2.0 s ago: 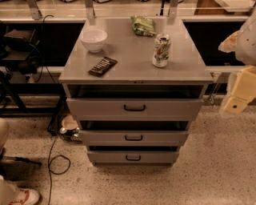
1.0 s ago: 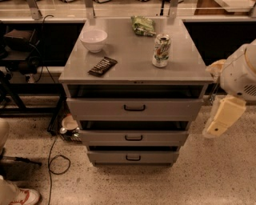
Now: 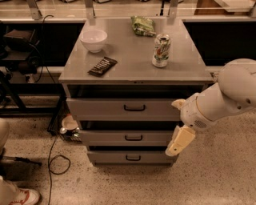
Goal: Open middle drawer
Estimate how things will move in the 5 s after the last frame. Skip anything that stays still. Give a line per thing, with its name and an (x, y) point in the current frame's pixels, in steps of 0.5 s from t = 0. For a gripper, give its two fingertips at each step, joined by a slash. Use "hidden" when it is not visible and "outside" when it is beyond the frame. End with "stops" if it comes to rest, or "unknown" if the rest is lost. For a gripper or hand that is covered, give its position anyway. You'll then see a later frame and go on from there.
robot gripper: (172, 104)/(168, 154) (175, 110)/(171, 159) (181, 123)/(179, 169) (182, 135)/(181, 177) (182, 139)/(181, 179) (179, 136)/(180, 177) (174, 131)/(177, 171) (170, 128)/(171, 165) (166, 126)/(168, 162) (161, 124)/(162, 160) (157, 123)/(158, 158)

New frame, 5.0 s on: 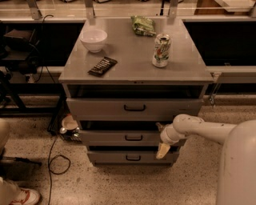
gray drawer with black handle: (134, 133) (134, 134) (134, 135) (134, 138) (134, 139) (134, 141) (134, 142) (134, 143) (134, 144) (134, 145) (134, 147)
robot gripper: (157, 123)/(158, 158) (156, 128)/(156, 153) (157, 131)/(156, 147) (156, 136)/(156, 148) (156, 137)/(156, 150) (159, 142)/(158, 154) (160, 143)/(158, 156) (160, 145)/(159, 158) (160, 147)/(159, 160) (160, 151)/(159, 163) (160, 154)/(160, 167)

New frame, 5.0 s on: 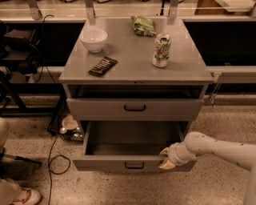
gray drawer with black handle: (134, 147) (134, 148) (134, 150) (134, 151) (134, 153) stops
robot gripper: (160, 154)/(160, 167) (160, 155)/(160, 168) (160, 159)/(160, 173) (161, 161)/(159, 174) (161, 165)/(160, 179) (161, 165)/(159, 179) (161, 165)/(159, 179) (161, 161)/(159, 182) (163, 152)/(160, 191) (162, 151)/(161, 192) (167, 143)/(167, 188)

